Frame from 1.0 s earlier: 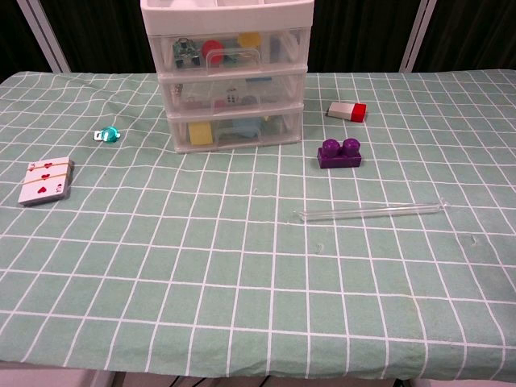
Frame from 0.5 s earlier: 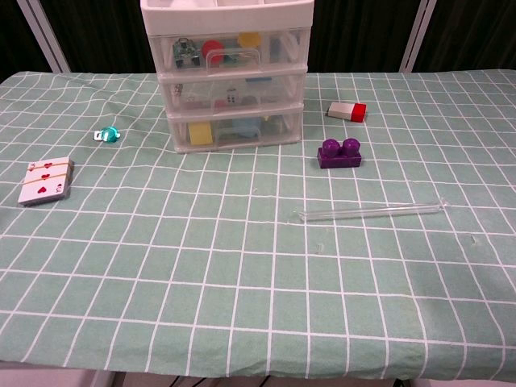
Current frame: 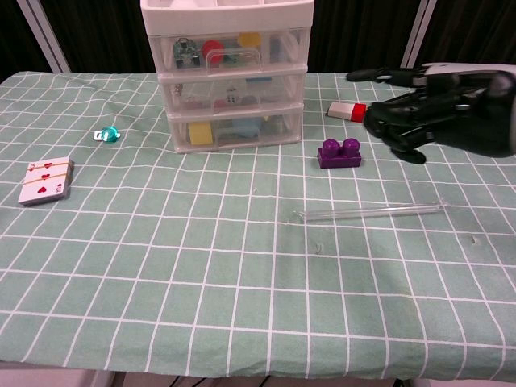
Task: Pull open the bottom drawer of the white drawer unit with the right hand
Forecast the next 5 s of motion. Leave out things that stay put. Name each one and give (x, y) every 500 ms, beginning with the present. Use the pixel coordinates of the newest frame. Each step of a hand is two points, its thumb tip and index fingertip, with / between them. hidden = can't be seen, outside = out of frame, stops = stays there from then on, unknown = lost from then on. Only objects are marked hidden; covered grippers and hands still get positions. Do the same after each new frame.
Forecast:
white plastic drawer unit: (231, 71) (231, 71) (231, 71) (231, 71) (229, 71) (225, 73) (224, 79) stops
clear plastic drawer: (236, 128) (236, 128) (236, 128) (236, 128) (235, 128) (232, 132) (231, 138) (231, 139) stops
light blue cube: (247, 127) (247, 127) (247, 127) (247, 126) (246, 126) (244, 130) (242, 137) stops
black and silver robot hand: (347, 77)/(367, 118) (251, 123)/(261, 130) (235, 137)/(241, 138) (227, 137)/(231, 137) (219, 139)/(226, 140) (213, 147)/(227, 150) (217, 160)/(233, 166) (235, 122)/(255, 147) (250, 125)/(273, 150) (246, 127)/(269, 148) (250, 135)/(272, 152)

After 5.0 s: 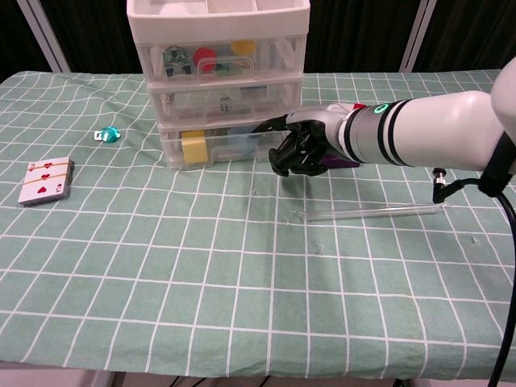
clear plastic drawer: (231, 143) (234, 160) (236, 170) stops
light blue cube: (243, 140) (247, 161) (250, 174) (250, 176) (250, 176) (250, 176) (246, 165) (313, 150) (367, 169) (371, 186) (371, 186)
black and silver robot hand: (250, 135)/(272, 152) (260, 162)/(291, 177) (264, 164)/(299, 186) (306, 153)/(263, 98) (287, 152)/(240, 119) (270, 172)/(229, 143) (261, 171)/(231, 148) (324, 161)/(300, 138) (386, 181)/(350, 138) (404, 200)/(348, 129) outside

